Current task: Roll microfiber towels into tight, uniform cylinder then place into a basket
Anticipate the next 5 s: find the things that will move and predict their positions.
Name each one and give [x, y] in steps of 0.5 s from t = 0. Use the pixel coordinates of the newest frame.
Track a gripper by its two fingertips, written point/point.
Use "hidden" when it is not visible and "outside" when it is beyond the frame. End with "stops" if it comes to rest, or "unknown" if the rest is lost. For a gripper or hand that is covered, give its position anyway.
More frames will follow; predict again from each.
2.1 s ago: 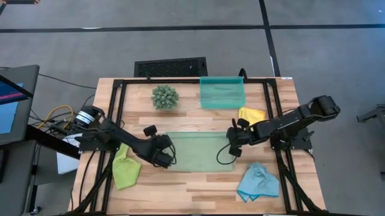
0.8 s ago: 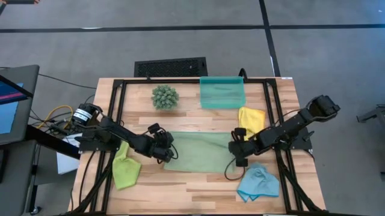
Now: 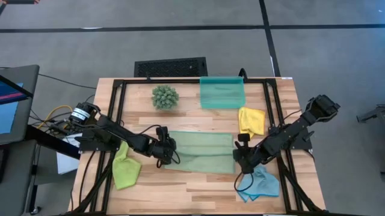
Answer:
pale green microfiber towel: [199, 152] [199, 152] [197, 148] [197, 148] [197, 147] [197, 147] [197, 147] [196, 147] [194, 147] [192, 146] [191, 146]
robot's left gripper: [173, 139]/[173, 147] [173, 147]/[173, 148] [170, 137]/[170, 137] [171, 137]/[171, 137] [169, 133]/[171, 136] [163, 127]/[166, 130] [166, 128]/[168, 132] [166, 130]/[168, 134] [166, 142]/[167, 147] [168, 140]/[170, 145] [160, 141]/[162, 145]
robot's right gripper: [235, 153]/[235, 153] [235, 152]/[235, 151] [233, 138]/[233, 137] [231, 135]/[231, 135] [230, 134]/[231, 133] [228, 134]/[228, 134] [229, 133]/[230, 132] [225, 143]/[226, 138] [225, 161]/[224, 157] [218, 165]/[217, 162] [221, 174]/[220, 173]

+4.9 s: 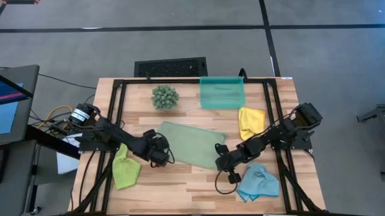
pale green microfiber towel: [190, 146] [192, 147] [194, 148] [198, 151] [202, 155] [204, 158] [199, 157] [198, 153] [196, 147] stops
robot's left gripper: [160, 143]/[161, 148] [165, 143]/[167, 148] [163, 140]/[164, 145] [168, 137]/[170, 141] [166, 126]/[169, 129] [174, 138]/[176, 142] [175, 126]/[178, 130] [182, 152]/[182, 157] [181, 140]/[182, 144] [177, 165]/[176, 169] [174, 164]/[174, 169]
robot's right gripper: [220, 171]/[220, 171] [211, 163]/[211, 161] [219, 159]/[219, 158] [217, 157]/[217, 156] [212, 165]/[212, 165] [219, 166]/[219, 165] [208, 170]/[208, 169] [206, 158]/[206, 157] [206, 159]/[206, 158] [207, 171]/[206, 170] [206, 175]/[205, 174]

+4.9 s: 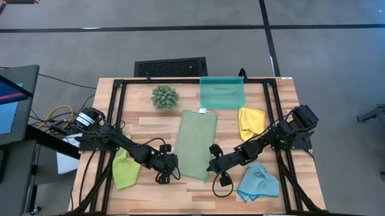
robot's left gripper: [174, 164]/[173, 169] [175, 164]/[175, 169] [184, 167]/[183, 172] [166, 158]/[166, 163] [185, 167]/[184, 172] [188, 166]/[188, 172] [189, 165]/[189, 170] [192, 160]/[192, 166] [193, 158]/[193, 163] [194, 158]/[194, 163] [198, 158]/[198, 163]
robot's right gripper: [207, 172]/[207, 171] [214, 175]/[214, 174] [210, 172]/[210, 171] [215, 170]/[215, 169] [214, 170]/[214, 168] [211, 177]/[209, 173] [210, 180]/[207, 172] [210, 179]/[208, 172] [208, 180]/[206, 174] [209, 180]/[206, 172] [206, 179]/[204, 173]

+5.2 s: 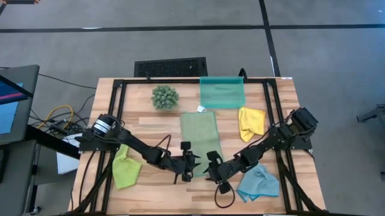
robot's left gripper: [200, 157]/[200, 162] [200, 154]/[200, 159] [197, 152]/[197, 157] [196, 158]/[196, 162] [193, 174]/[191, 179] [197, 170]/[195, 179] [196, 171]/[196, 174] [190, 169]/[190, 169] [189, 168]/[189, 169] [189, 168]/[189, 169] [184, 163]/[185, 167]
robot's right gripper: [205, 180]/[203, 173] [203, 176]/[201, 169] [202, 172]/[201, 170] [205, 179]/[204, 178] [204, 170]/[204, 169] [204, 170]/[203, 168] [203, 170]/[203, 168] [202, 171]/[201, 168] [212, 170]/[211, 165] [213, 164]/[213, 163] [214, 166]/[214, 166]

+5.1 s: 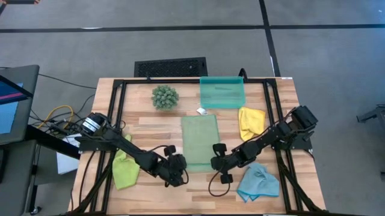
robot's left gripper: [184, 162]/[185, 167] [188, 164]/[189, 166] [187, 164]/[188, 166] [187, 165]/[187, 166] [187, 162]/[187, 167] [194, 170]/[193, 177] [194, 168]/[193, 173] [193, 170]/[193, 171] [193, 168]/[193, 170] [196, 168]/[195, 176] [194, 169]/[193, 174]
robot's right gripper: [214, 166]/[214, 166] [214, 167]/[214, 166] [216, 167]/[216, 164] [205, 175]/[203, 168] [204, 170]/[203, 168] [204, 170]/[204, 169] [205, 170]/[205, 169] [206, 175]/[204, 168] [206, 170]/[205, 167] [205, 171]/[205, 170] [207, 173]/[206, 171]

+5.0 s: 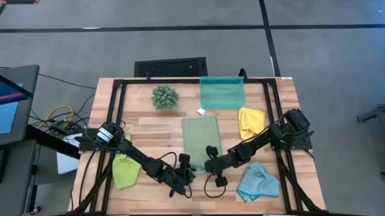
robot's left gripper: [194, 169]/[193, 174] [193, 174]/[193, 174] [194, 176]/[194, 176] [194, 176]/[194, 176] [194, 176]/[194, 176] [194, 176]/[195, 176] [194, 172]/[194, 177] [200, 172]/[199, 179] [203, 172]/[202, 178] [203, 170]/[202, 178] [201, 174]/[200, 175]

